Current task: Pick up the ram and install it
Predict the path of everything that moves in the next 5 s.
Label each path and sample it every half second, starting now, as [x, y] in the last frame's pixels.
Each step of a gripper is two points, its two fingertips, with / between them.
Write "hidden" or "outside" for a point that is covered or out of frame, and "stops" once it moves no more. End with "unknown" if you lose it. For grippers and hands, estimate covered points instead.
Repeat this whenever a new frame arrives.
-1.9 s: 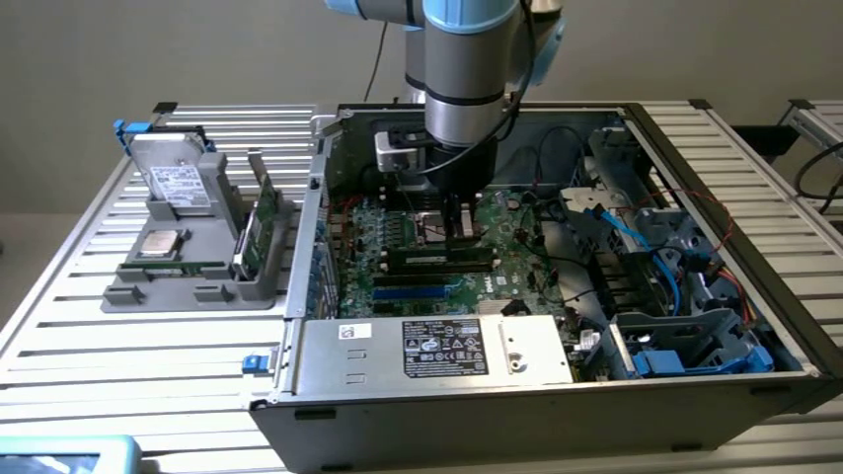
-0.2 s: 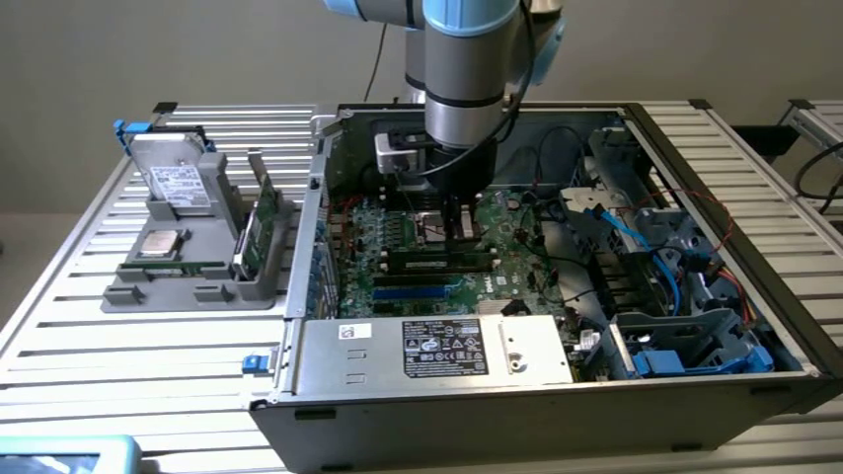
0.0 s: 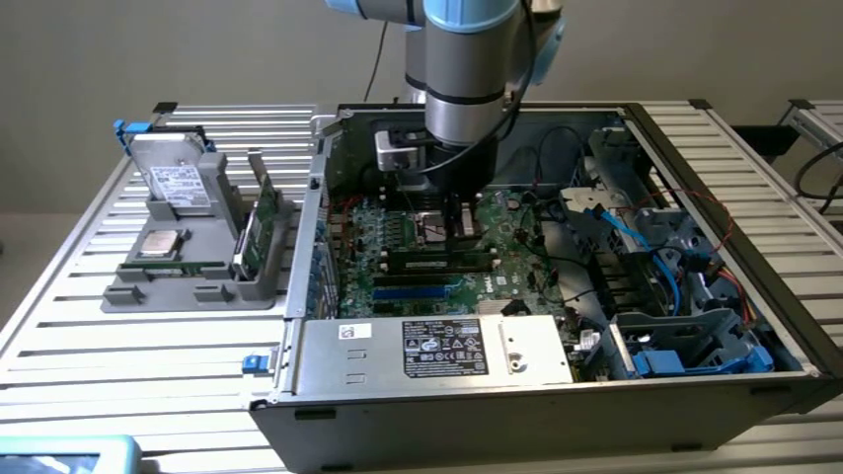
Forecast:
gripper: [453, 252]/[455, 259] [458, 247]/[460, 254] [469, 242]/[472, 249] stops

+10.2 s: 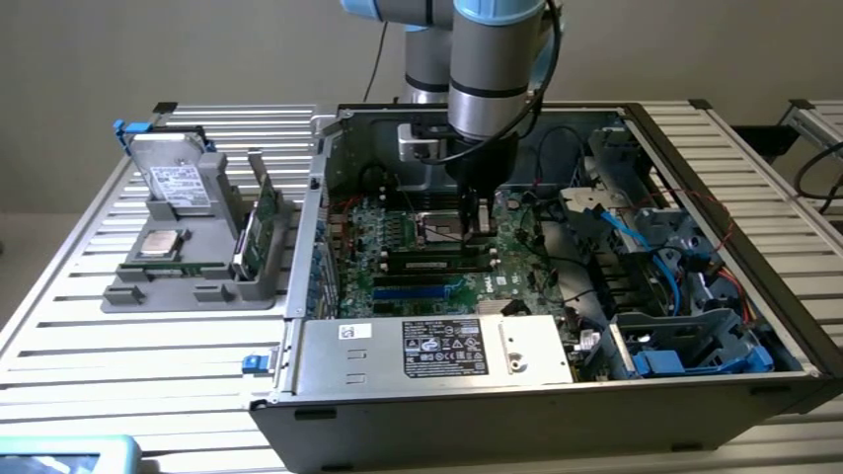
gripper: [468, 255]/[468, 255] [461, 249]/[461, 249] [444, 250]/[444, 250] [429, 251]/[429, 251] [424, 251]/[424, 252] stops

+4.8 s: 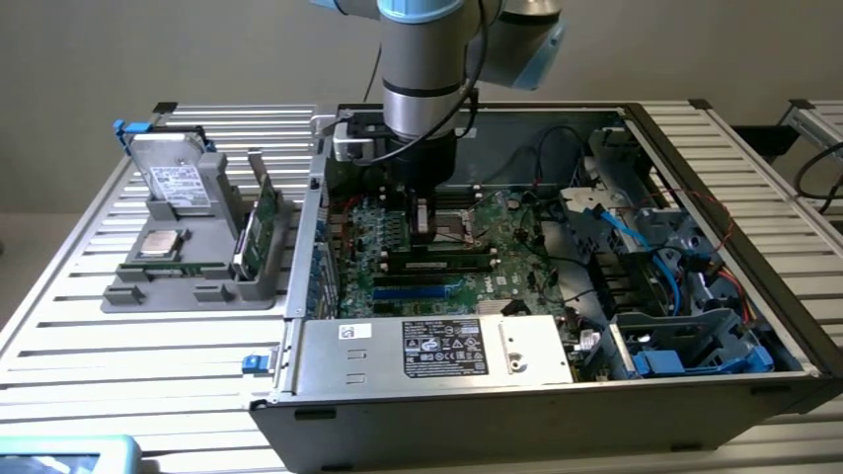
gripper: [418, 254]/[418, 255] [418, 255]/[418, 256] [419, 252]/[419, 253] [424, 245]/[424, 245] [435, 240]/[435, 241] [447, 238]/[447, 238] stops

